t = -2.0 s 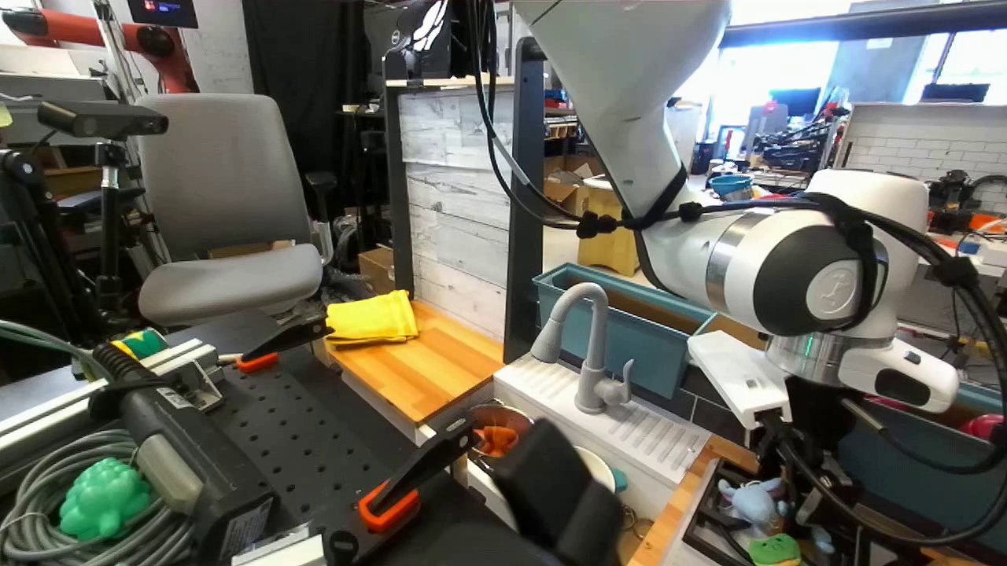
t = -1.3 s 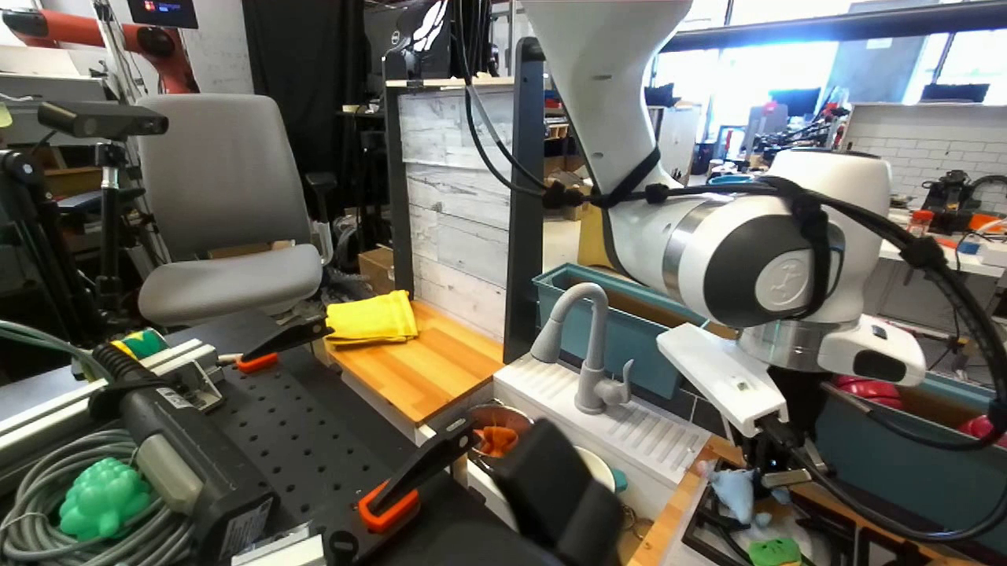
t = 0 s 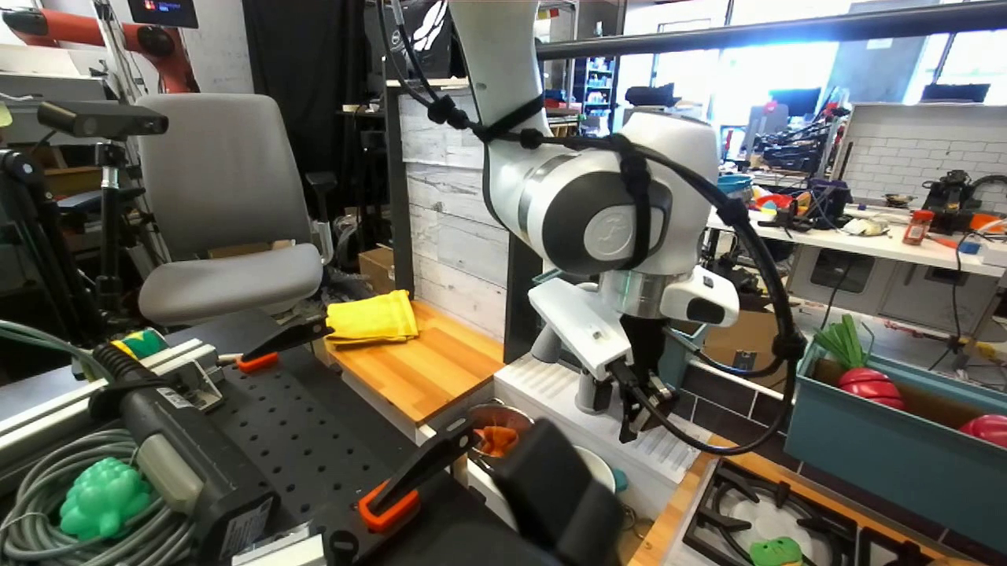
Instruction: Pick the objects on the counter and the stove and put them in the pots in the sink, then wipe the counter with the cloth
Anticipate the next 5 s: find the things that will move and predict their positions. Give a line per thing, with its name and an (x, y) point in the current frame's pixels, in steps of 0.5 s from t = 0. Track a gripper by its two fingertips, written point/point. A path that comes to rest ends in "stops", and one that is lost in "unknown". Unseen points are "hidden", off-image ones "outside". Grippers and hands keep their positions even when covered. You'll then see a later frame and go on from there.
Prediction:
green and yellow toy: (774, 552) (774, 552) (774, 552) (774, 552) (773, 549) (715, 495) (658, 442) (598, 404) (582, 453) stops
gripper: (627, 440)/(602, 411) (763, 494)/(695, 425) outside/(814, 469) outside/(775, 510) outside/(778, 547) (772, 536)/(765, 526) (657, 436)/(651, 429) (605, 391)/(594, 377) (646, 411)/(613, 366) (640, 429)/(595, 374) (548, 393)/(490, 349)

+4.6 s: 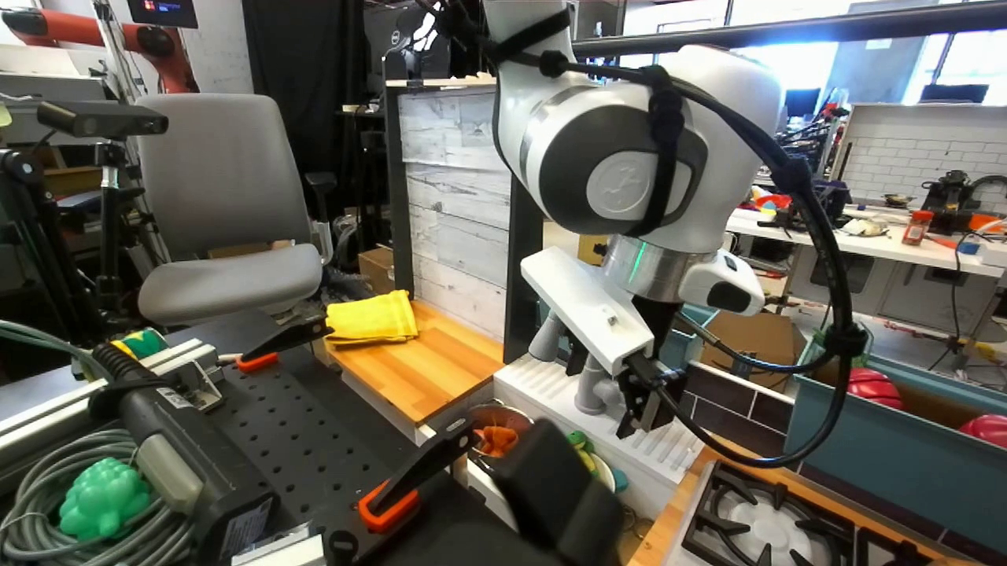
gripper: (625, 433)/(577, 378) (527, 371)/(469, 331) (475, 319)/(420, 290) (475, 318)/(422, 289) (439, 273)/(392, 255) (416, 277)/(373, 264) (415, 281)/(372, 268) (408, 273)/(366, 263) (406, 312)/(367, 306) (408, 323)/(369, 322) (422, 326)/(384, 321)

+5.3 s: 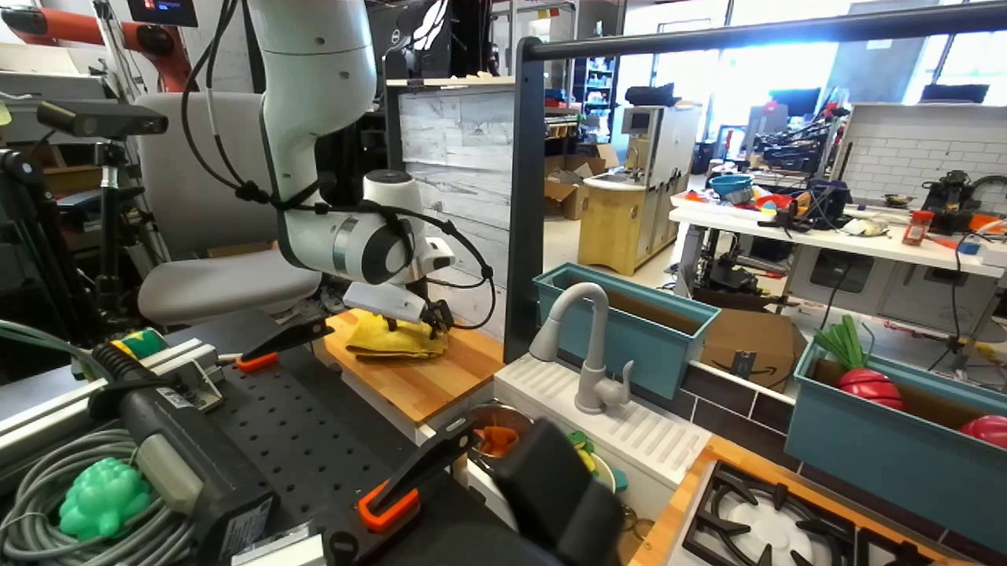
yellow cloth: (396, 333) (414, 344) (415, 340) (415, 340) (415, 340) (415, 340) (415, 343) (398, 332) (405, 337) (417, 346) (430, 355)
gripper: (434, 340)/(396, 331) (466, 340)/(427, 329) (397, 305)/(358, 291) (407, 307)/(369, 293) (426, 331)/(389, 315) (427, 337)/(392, 319) (444, 361)/(410, 342) (428, 354)/(394, 339) (413, 340)/(380, 329) (455, 363)/(423, 348) (460, 376)/(425, 360)

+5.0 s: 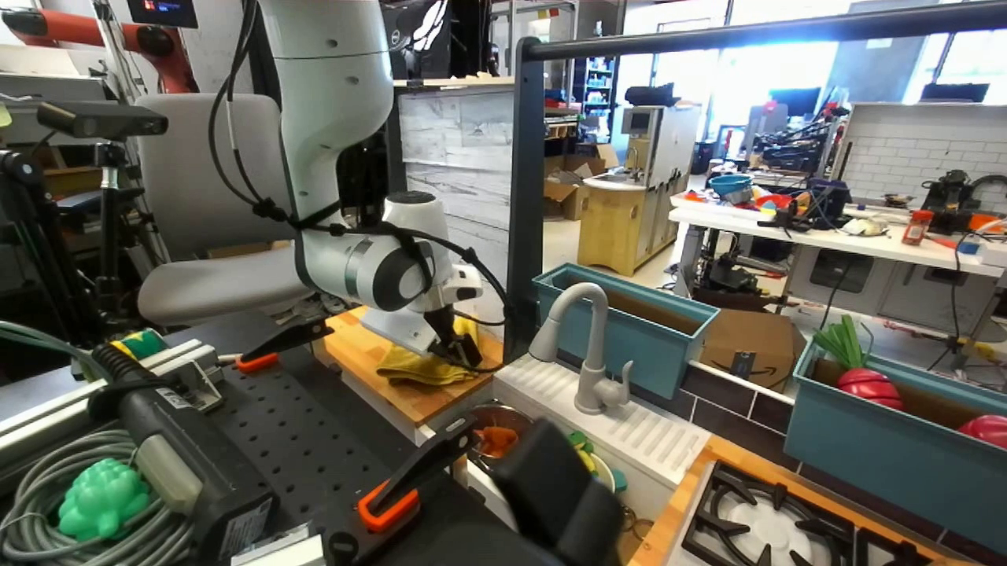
yellow cloth: (430, 355) (369, 332) (396, 346) (417, 360) (365, 332) (408, 342) (420, 348) (399, 345) (377, 344) (414, 360) (383, 327)
gripper: (460, 376)/(425, 360) (395, 348)/(358, 337) (427, 366)/(393, 350) (449, 382)/(412, 362) (383, 347)/(345, 335) (417, 352)/(377, 346) (473, 371)/(433, 364) (387, 346)/(346, 344) (405, 362)/(365, 355) (453, 382)/(413, 368) (405, 330)/(368, 322)

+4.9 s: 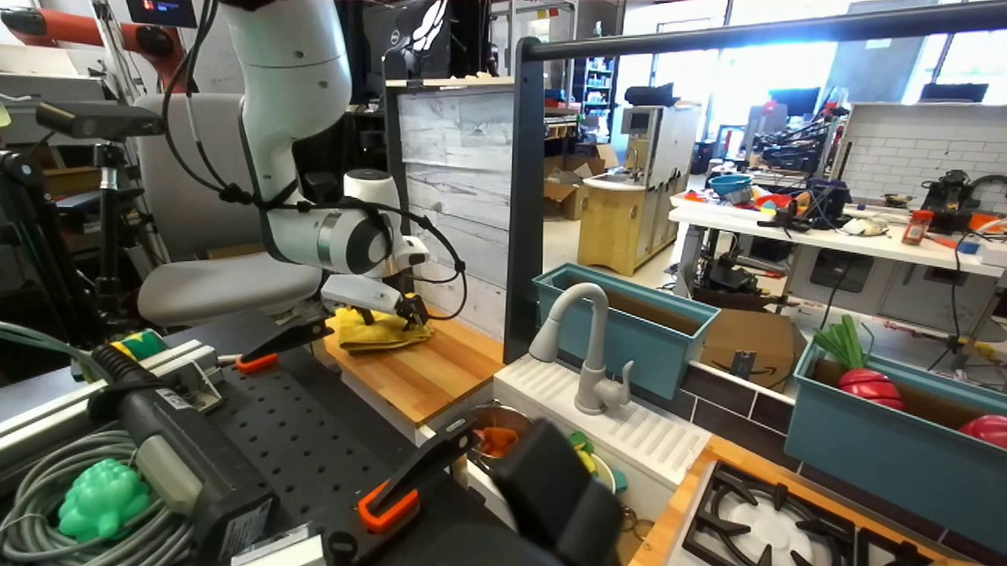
yellow cloth: (379, 325) (411, 336) (420, 342) (367, 329) (392, 354) (398, 366) (417, 365) (436, 363) (410, 347) (384, 331) (413, 344)
gripper: (409, 335)/(372, 326) (453, 326)/(418, 317) (453, 351)/(415, 340) (394, 335)/(357, 330) (437, 372)/(401, 358) (432, 376)/(394, 362) (395, 337)/(358, 329) (474, 369)/(437, 355) (432, 349)/(395, 339) (427, 341)/(392, 330) (473, 363)/(437, 348)

